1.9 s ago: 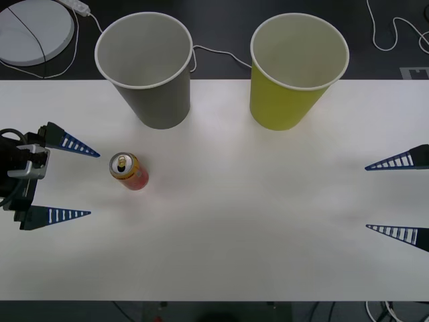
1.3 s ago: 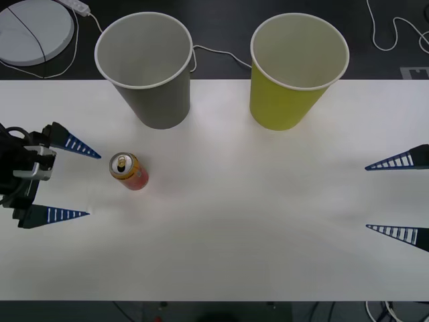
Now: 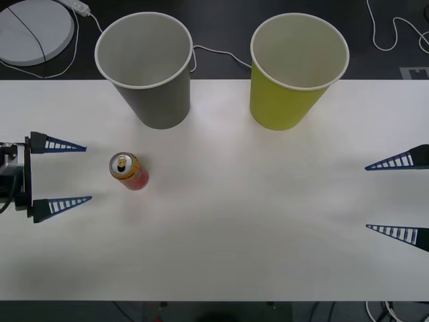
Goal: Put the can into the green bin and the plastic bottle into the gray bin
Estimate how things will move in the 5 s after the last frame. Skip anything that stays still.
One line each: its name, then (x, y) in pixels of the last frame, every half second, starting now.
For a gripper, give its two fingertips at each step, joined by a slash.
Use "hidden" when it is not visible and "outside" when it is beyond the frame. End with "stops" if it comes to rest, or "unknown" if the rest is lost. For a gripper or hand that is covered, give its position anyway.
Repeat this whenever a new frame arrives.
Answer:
orange and red soda can: (129, 171) (129, 171) (129, 171) (129, 171) (129, 171) (129, 171) (131, 170) (128, 168) (121, 164) (103, 157) (90, 147)
robot's left gripper: (91, 197)/(87, 152) (100, 199)/(93, 158) (113, 199)/(104, 160) (129, 195)/(117, 158) (141, 192)/(127, 156) (151, 189)/(137, 154) (149, 179)/(142, 161) (148, 173)/(144, 164) (135, 169)/(133, 160) (118, 164)/(117, 155) (105, 156)/(105, 147)

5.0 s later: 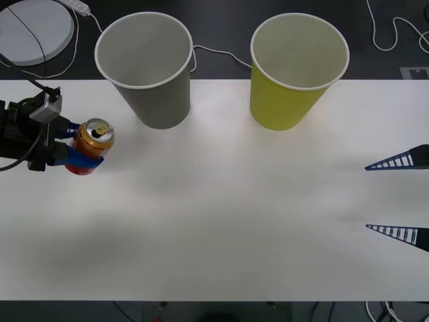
orange and red soda can: (90, 147) (97, 137) (125, 123) (169, 76) (223, 38) (275, 15) (313, 6) (333, 6) (332, 9) (287, 80) (283, 88)
robot's left gripper: (105, 156)/(105, 147) (113, 147)/(112, 136) (140, 137)/(138, 126) (185, 90)/(180, 80) (236, 49)/(230, 40) (288, 21)/(280, 14) (326, 13)/(317, 5) (346, 12)/(336, 4) (351, 18)/outside (352, 30)/outside (304, 40)/(275, 2)

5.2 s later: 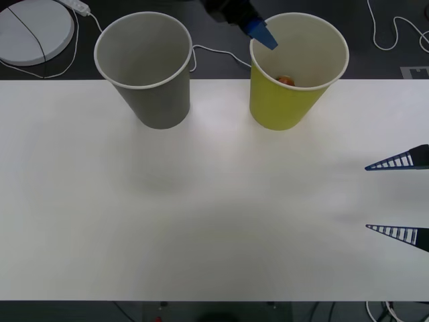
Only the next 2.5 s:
robot's left gripper: (272, 44)/(247, 6) (203, 71)/(184, 29) (164, 96)/(150, 50) (135, 130)/(129, 78) (111, 159)/(114, 106) (93, 184)/(101, 131)

